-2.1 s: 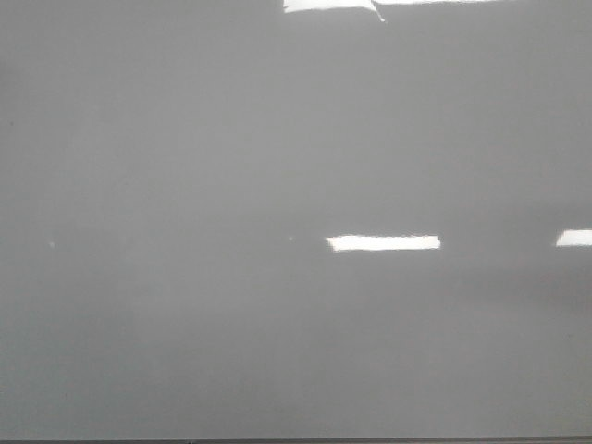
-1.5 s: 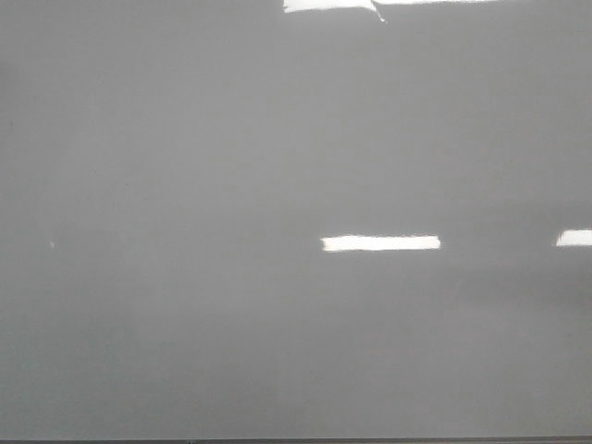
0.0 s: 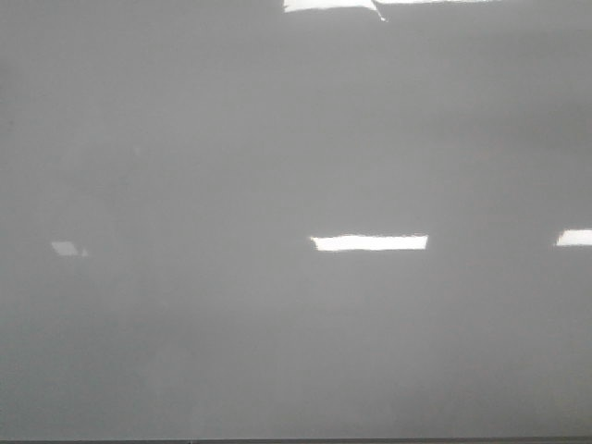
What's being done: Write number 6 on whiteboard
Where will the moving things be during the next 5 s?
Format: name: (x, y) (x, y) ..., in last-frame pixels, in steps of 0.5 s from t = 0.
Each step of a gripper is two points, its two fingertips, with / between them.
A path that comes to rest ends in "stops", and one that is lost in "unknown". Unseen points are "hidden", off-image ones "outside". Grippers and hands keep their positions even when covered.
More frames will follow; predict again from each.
whiteboard marker with red magnet: hidden hidden hidden hidden hidden hidden hidden hidden (74, 46) (171, 80) (255, 105)
left gripper: outside outside outside outside outside outside outside outside (68, 105)/(81, 87) (141, 154)/(158, 135) (207, 190)/(226, 170)
right gripper: outside outside outside outside outside outside outside outside outside (513, 141)/(485, 95) (451, 127)/(439, 99)

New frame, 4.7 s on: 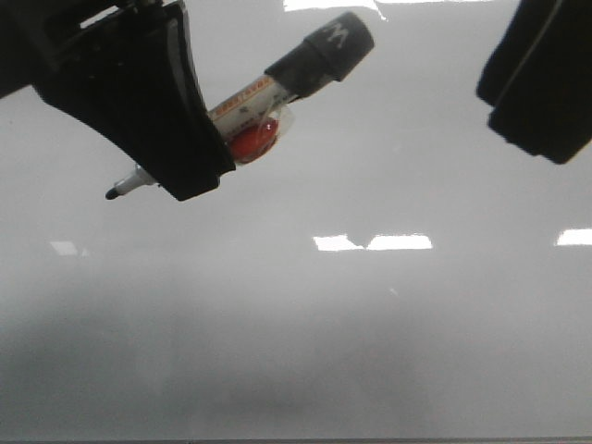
whiteboard marker with red magnet: (248, 107) (261, 103) (269, 101) (289, 99) (393, 64) (497, 30) (484, 20) (472, 16) (475, 81) (462, 59) (453, 36)
left gripper: (199, 192)/(218, 172) (214, 189)/(233, 169) (224, 187)/(244, 168) (202, 177)/(221, 157) (112, 106)/(124, 89) (22, 35)/(27, 20) (7, 19)/(18, 4) (7, 18)/(20, 4) (7, 17)/(20, 3) (28, 19)/(31, 5) (75, 24)/(55, 10)
right gripper: (513, 141)/(485, 95) (400, 115)/(401, 102) (314, 95)/(337, 106) (335, 85)/(356, 95) (434, 54)/(451, 67) (533, 23)/(547, 38) (513, 12)/(524, 27) (496, 10)/(507, 24) (503, 82)/(518, 98) (509, 59)/(525, 77) (549, 24)/(567, 46)

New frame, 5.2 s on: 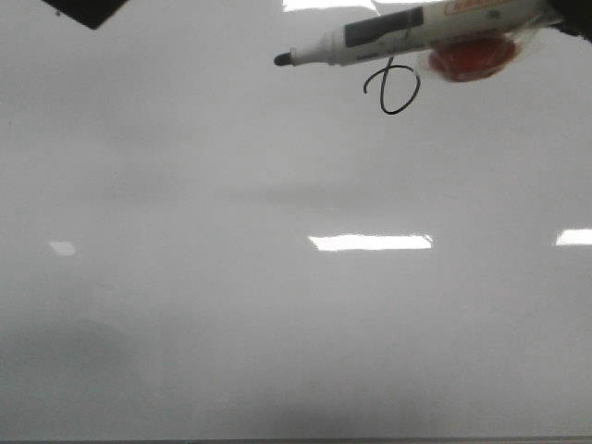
whiteboard marker with red magnet: (449, 27) (451, 30) (453, 33) (455, 35) hidden hidden hidden (1, 72) (1, 79) (2, 86) (2, 88)
left gripper: (94, 26)/(65, 12) (204, 55)/(175, 45) (314, 84)/(286, 79) (400, 107)/(372, 105) outside outside outside (10, 111)/(8, 91) (17, 125)/(14, 102) (7, 128)/(6, 108) outside
right gripper: (566, 9)/(585, 33) (567, 10)/(583, 34) (569, 11)/(581, 35) (569, 11)/(579, 35) (565, 10)/(579, 33) (562, 8)/(579, 30) (559, 7)/(579, 28) (558, 6)/(579, 27) (575, 4)/(587, 18) outside outside

